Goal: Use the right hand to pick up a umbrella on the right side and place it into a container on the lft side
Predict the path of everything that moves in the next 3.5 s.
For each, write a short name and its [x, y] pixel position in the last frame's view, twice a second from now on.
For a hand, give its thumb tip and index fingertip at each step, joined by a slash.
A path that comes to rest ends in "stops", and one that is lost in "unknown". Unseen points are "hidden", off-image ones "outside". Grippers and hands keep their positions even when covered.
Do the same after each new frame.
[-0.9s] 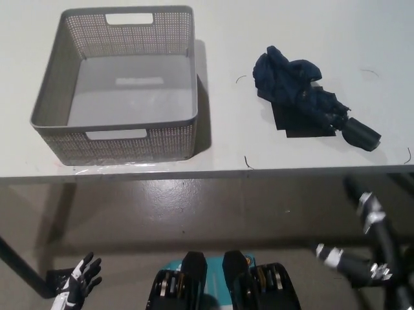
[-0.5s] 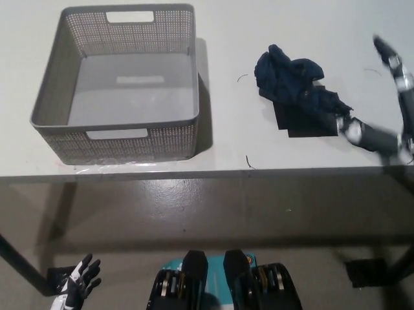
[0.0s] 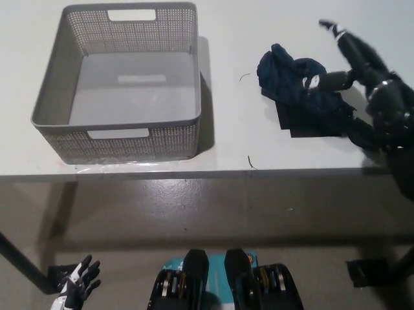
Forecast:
navy folded umbrella: [309, 97] [309, 97] [307, 96] [289, 51] hidden [127, 20] [146, 36] [143, 68]
left robot hand: [90, 256]/[98, 262] [90, 257]/[98, 263] [92, 260]/[101, 265] [94, 254]/[103, 261] [97, 257]/[105, 263] [100, 259]/[109, 265] [111, 257]/[119, 263] [123, 251]/[131, 257]
right robot hand: [303, 84]/[320, 22] [307, 128]/[327, 91] [312, 124]/[326, 96] [291, 88]/[307, 66] [204, 27]/[226, 19] [154, 37]/[173, 15] [151, 71]/[170, 26] [170, 57]/[198, 10]

